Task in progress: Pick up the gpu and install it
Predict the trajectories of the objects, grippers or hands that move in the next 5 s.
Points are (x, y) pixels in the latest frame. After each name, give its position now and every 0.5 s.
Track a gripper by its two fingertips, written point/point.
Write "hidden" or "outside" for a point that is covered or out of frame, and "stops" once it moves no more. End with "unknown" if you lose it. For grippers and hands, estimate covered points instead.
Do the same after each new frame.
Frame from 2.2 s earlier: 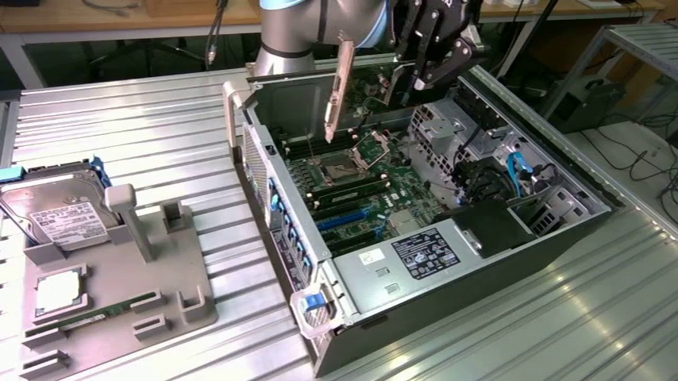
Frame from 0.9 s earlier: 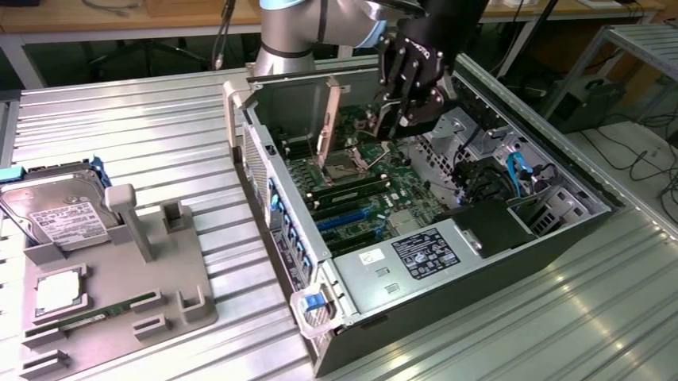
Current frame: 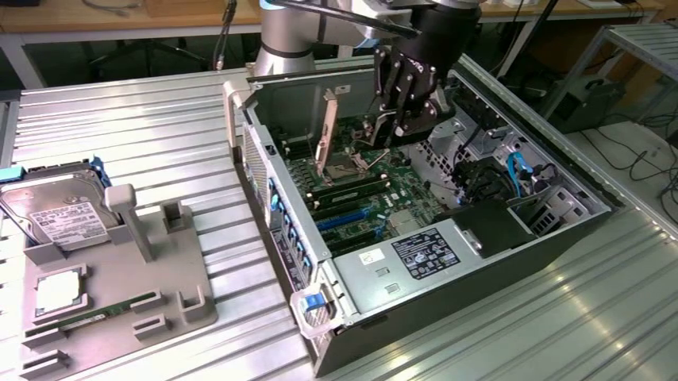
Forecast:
graphics card with metal bracket: (366, 132) (364, 135) (361, 138) (358, 143) (355, 147) (351, 153) (348, 159) (346, 165) (344, 170) (344, 173) (344, 177)
gripper: (385, 134)/(392, 144) (384, 137)/(390, 146) (381, 139)/(387, 148) (378, 144)/(384, 153) (376, 149)/(382, 158) (369, 155)/(375, 164) (366, 161)/(372, 170) (365, 168)/(370, 177) (360, 173)/(366, 182) stops

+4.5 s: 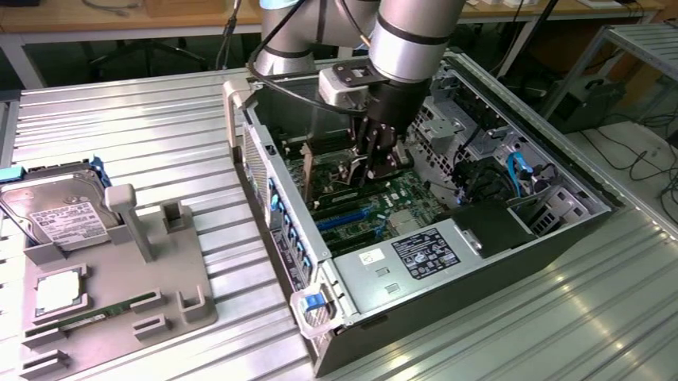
graphics card with metal bracket: (344, 173) (344, 177) (343, 181) (342, 185) (341, 188) (340, 192) (339, 194) (338, 196) stops
gripper: (361, 174)/(367, 183) (361, 178)/(367, 187) (358, 182)/(364, 191) (357, 187)/(363, 196) (358, 191)/(363, 200) (357, 195)/(362, 205) (355, 198)/(360, 207) (354, 200)/(359, 209) (352, 201)/(358, 211) stops

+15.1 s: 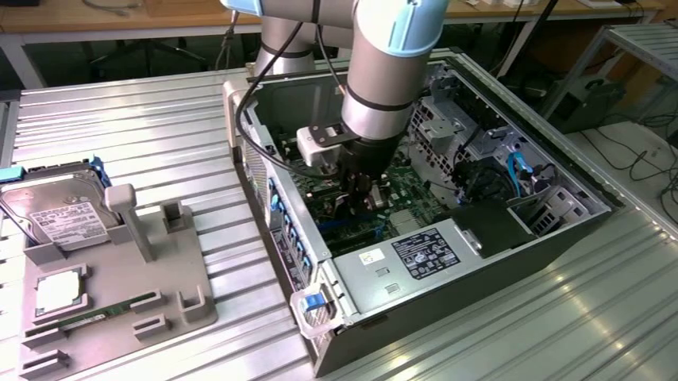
gripper: (347, 207)/(351, 216) (346, 208)/(351, 217) (346, 210)/(350, 219) (345, 211)/(350, 220) (345, 212)/(349, 221) (344, 214)/(348, 223) (344, 214)/(348, 223) (344, 208)/(351, 220) (347, 196)/(354, 209) (350, 187)/(357, 200) (351, 186)/(357, 197)

